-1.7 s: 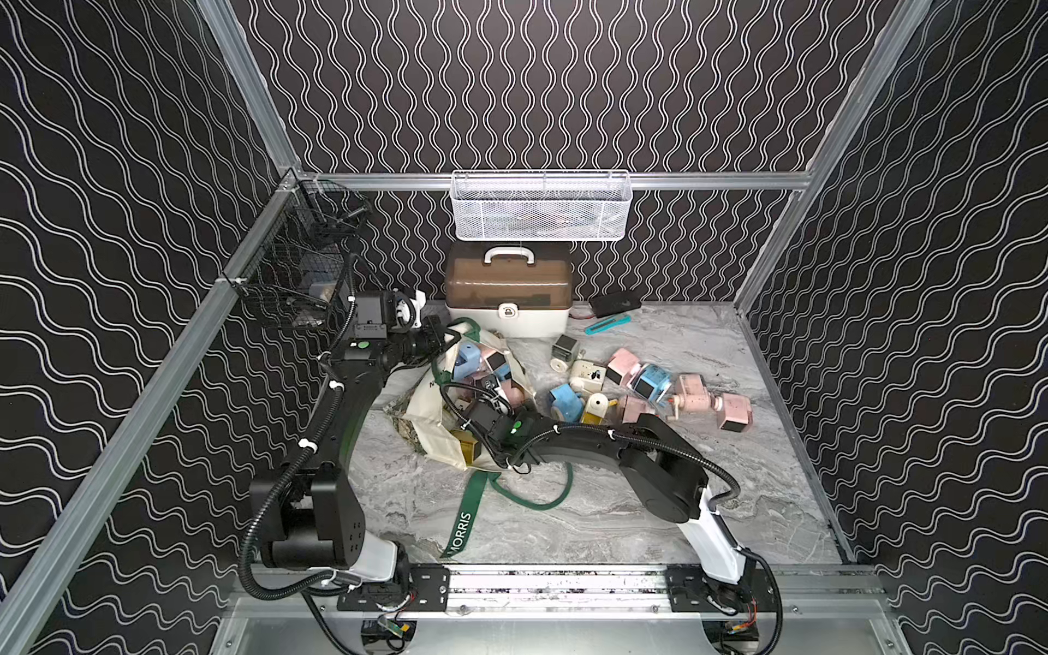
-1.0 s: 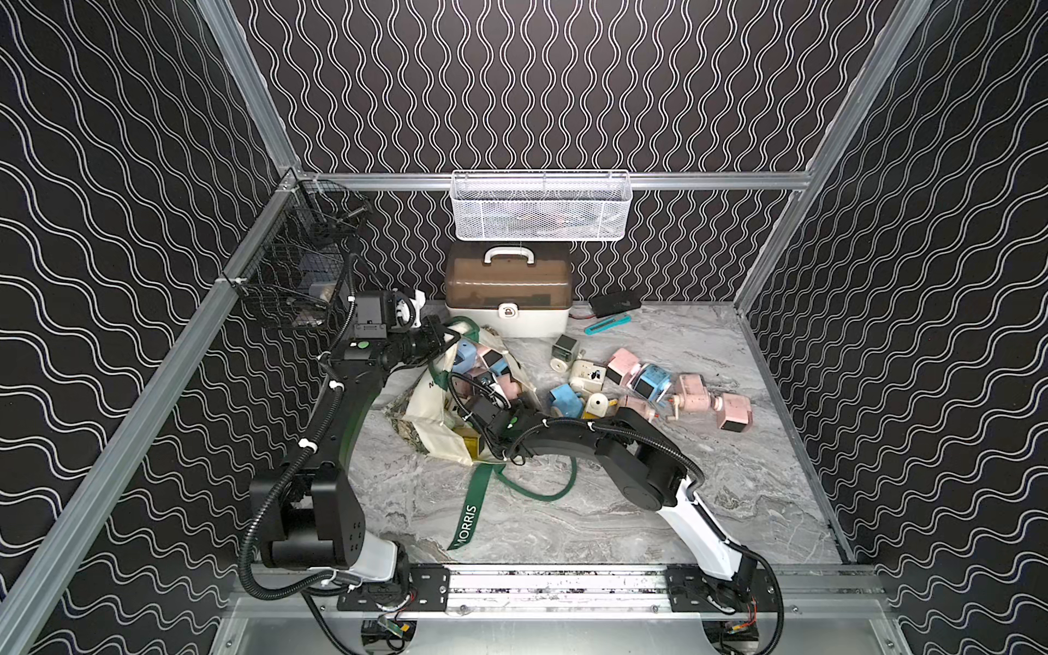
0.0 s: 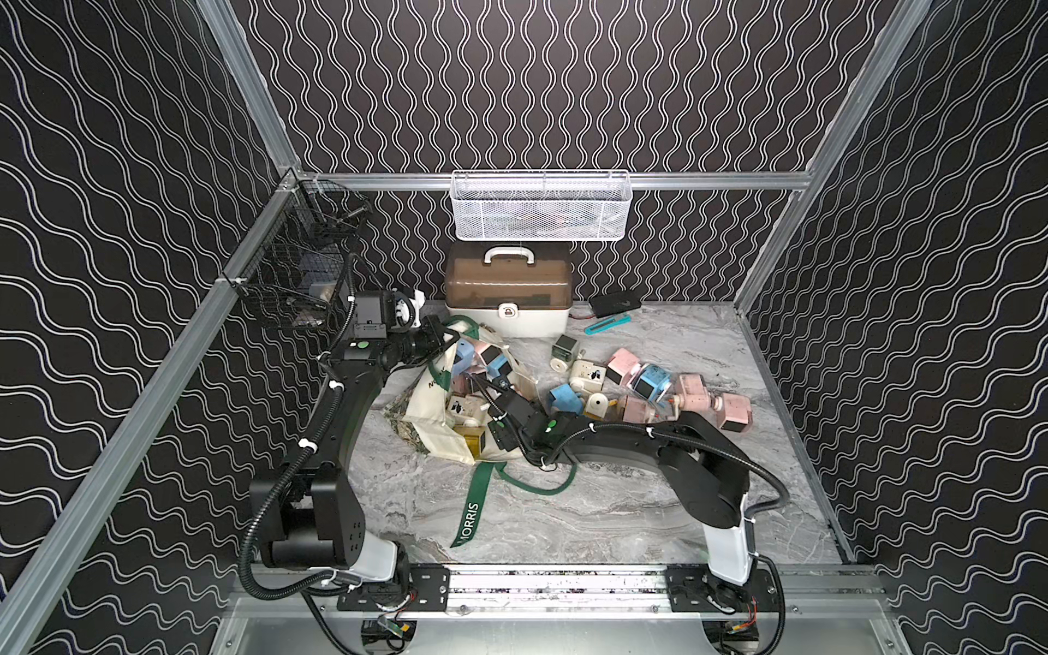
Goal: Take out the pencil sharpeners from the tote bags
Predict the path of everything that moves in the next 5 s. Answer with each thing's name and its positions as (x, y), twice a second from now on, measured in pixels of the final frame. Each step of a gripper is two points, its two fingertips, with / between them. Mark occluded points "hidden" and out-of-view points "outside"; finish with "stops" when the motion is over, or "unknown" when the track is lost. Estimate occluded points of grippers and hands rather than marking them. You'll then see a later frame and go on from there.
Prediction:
pink pencil sharpener: (499, 393) (518, 410) (574, 413) (643, 416) (668, 421) hidden hidden hidden (653, 421) stops
robot's right gripper: (496, 423)/(524, 407) (503, 437)/(532, 421) (553, 433)/(585, 423) (634, 425)/(669, 434) (652, 434)/(684, 448) (641, 426)/(672, 439) (629, 423)/(668, 437) (623, 415)/(662, 426) (547, 436)/(582, 424) (488, 459)/(517, 438) (449, 468)/(472, 448)

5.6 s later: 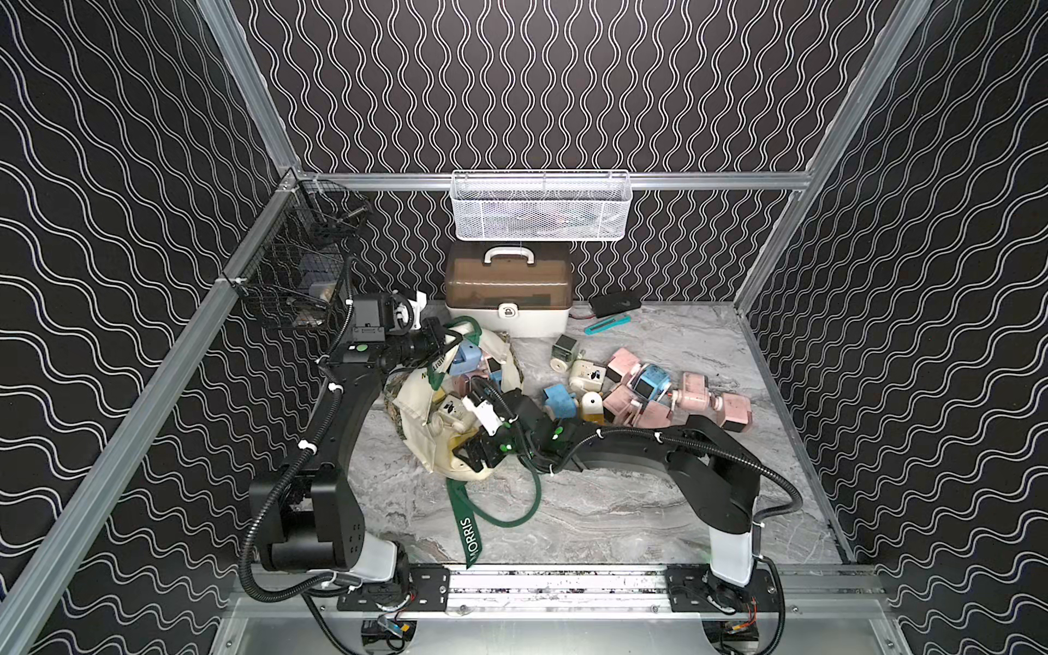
yellow pencil sharpener: (460, 442) hidden hidden hidden hidden hidden (593, 406) (666, 413) (697, 433) (693, 436) (689, 439)
robot's right gripper: (453, 454)/(478, 431) (447, 451)/(479, 428) (450, 455)/(485, 435) (457, 456)/(489, 439) (468, 460)/(501, 441) (489, 460)/(523, 439) (575, 411)/(615, 405) (673, 400)/(710, 421) (686, 420)/(716, 447) stops

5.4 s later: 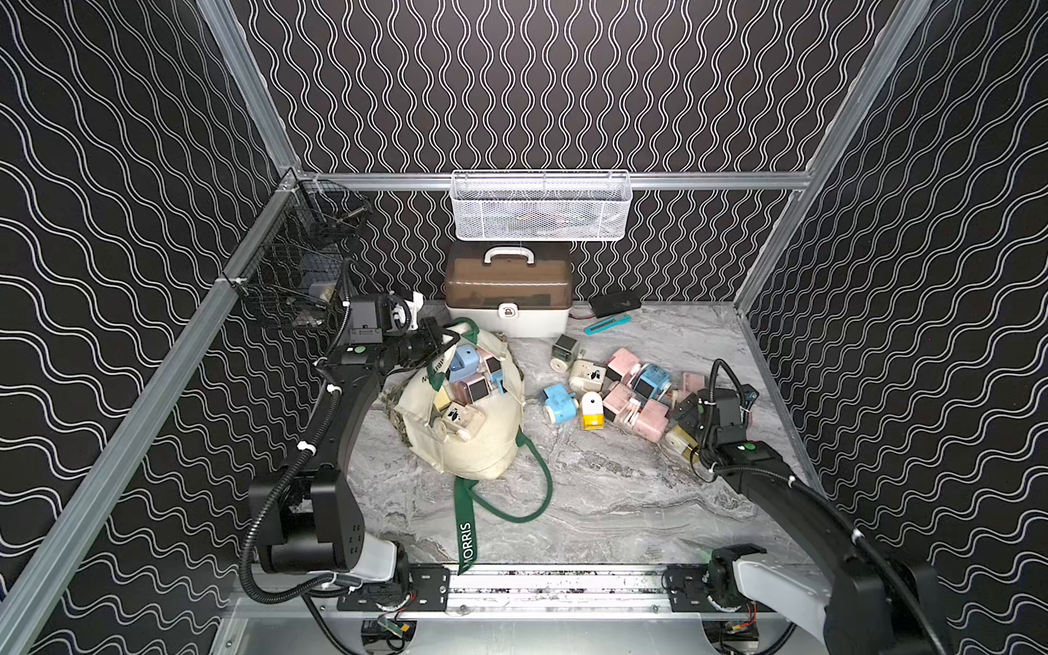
cream panda pencil sharpener: (462, 419) (462, 419) (462, 419) (462, 419) (460, 419) (458, 418) (454, 415) (456, 417) (462, 423) (483, 424) (527, 417)
robot's right gripper: (683, 403)/(715, 430) (571, 416)/(606, 415) (477, 464)/(509, 441) (463, 448)/(495, 425) (460, 451)/(491, 425) (459, 445)/(488, 419) (450, 438)/(476, 412) (457, 443)/(479, 420) (460, 449)/(483, 425) (473, 452)/(497, 427) (513, 444)/(541, 421)

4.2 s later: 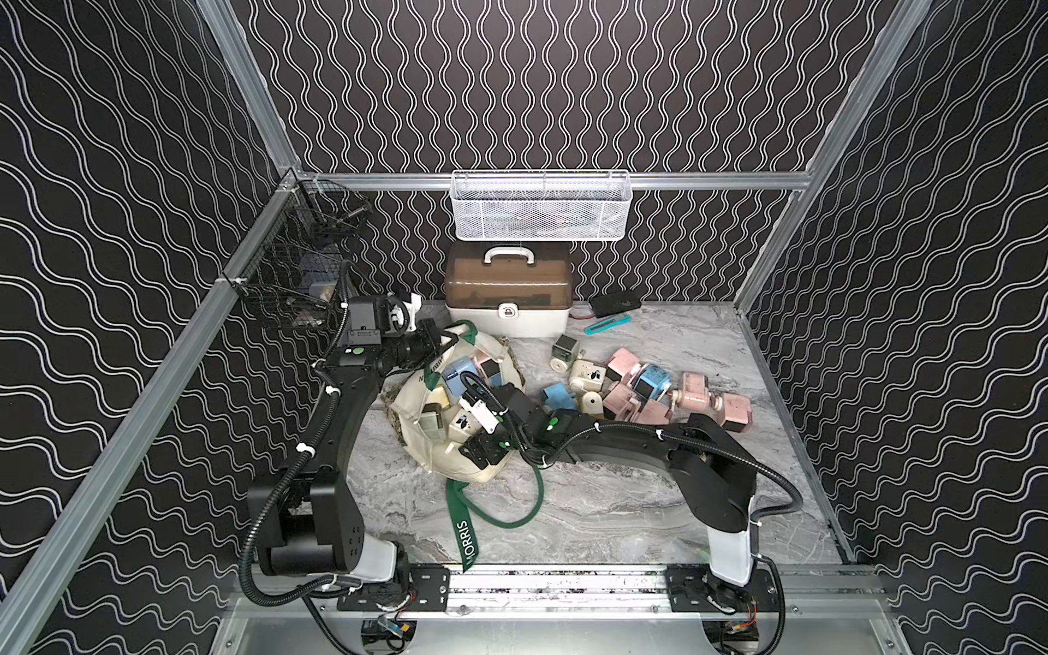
cream panda pencil sharpener: (465, 426) (498, 423) (555, 411) (640, 407) (702, 427) (727, 445) (742, 455) (746, 458) (745, 457) hidden (725, 449)
robot's right gripper: (461, 450)/(485, 426) (490, 449)/(516, 425) (537, 434)/(569, 415) (616, 413)/(653, 416) (673, 424)/(706, 444) (708, 441)/(732, 472) (717, 449)/(735, 483) (713, 443)/(732, 479) (710, 437)/(731, 475) (631, 406)/(663, 420) (497, 473)/(529, 447)

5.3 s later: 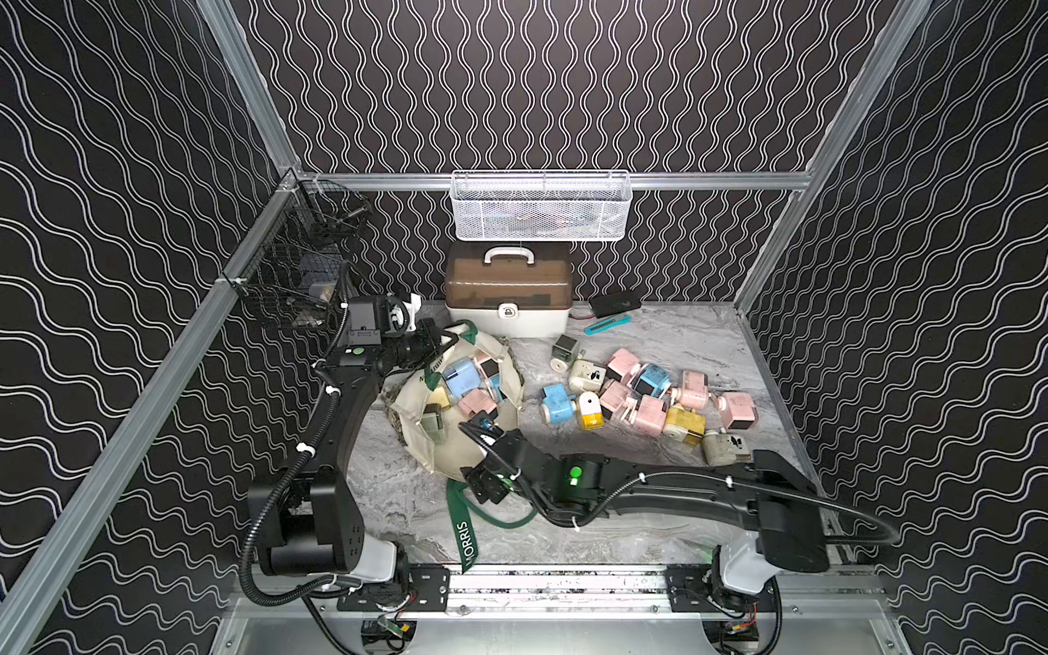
pink and black pencil sharpener: (478, 408) (478, 404) hidden hidden hidden (459, 411) (461, 417) (463, 422) (459, 421) (474, 426) (536, 427)
robot's right gripper: (462, 471)/(494, 441) (463, 442)/(495, 418) (464, 435)/(497, 413) (463, 433)/(495, 412) (459, 430)/(488, 411) (462, 423)/(485, 409) (466, 435)/(487, 420) (464, 444)/(486, 427) (454, 439)/(476, 422) (467, 449)/(489, 429) (529, 448)/(554, 432)

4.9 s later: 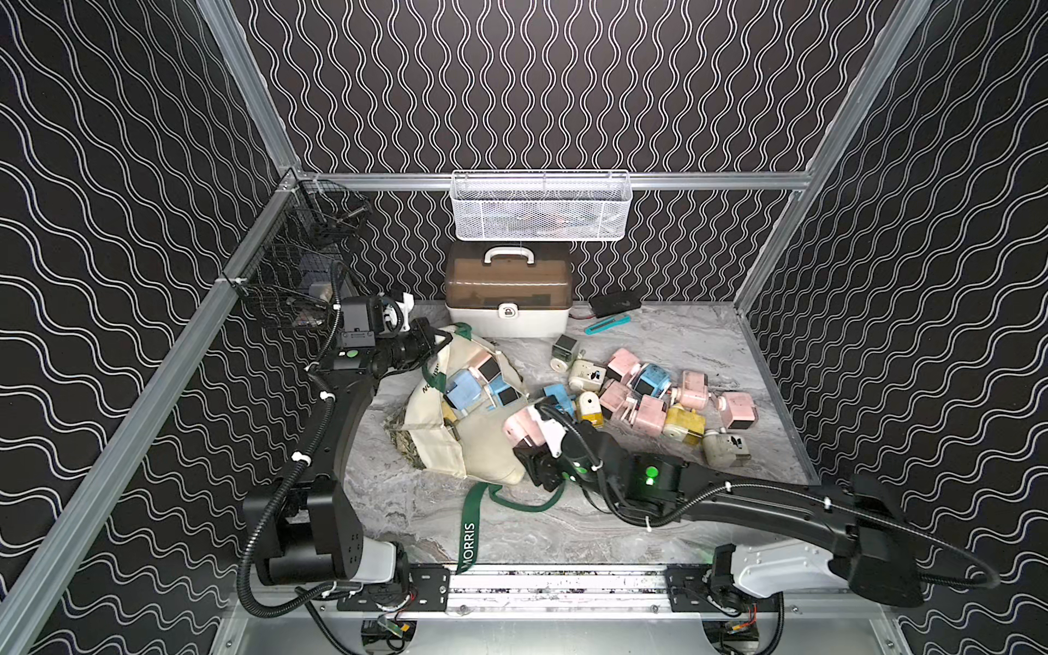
pink and black pencil sharpener: (524, 427) (583, 426) (586, 431) hidden hidden hidden (567, 436) stops
robot's right gripper: (515, 451)/(539, 432) (583, 441)/(610, 439) (566, 462)/(592, 459) (549, 451)/(574, 447) (549, 446)/(585, 442) (523, 460)/(557, 445) (474, 462)/(499, 444) (434, 474)/(455, 453) (448, 450)/(474, 428) (429, 450)/(458, 426) (425, 429)/(456, 412)

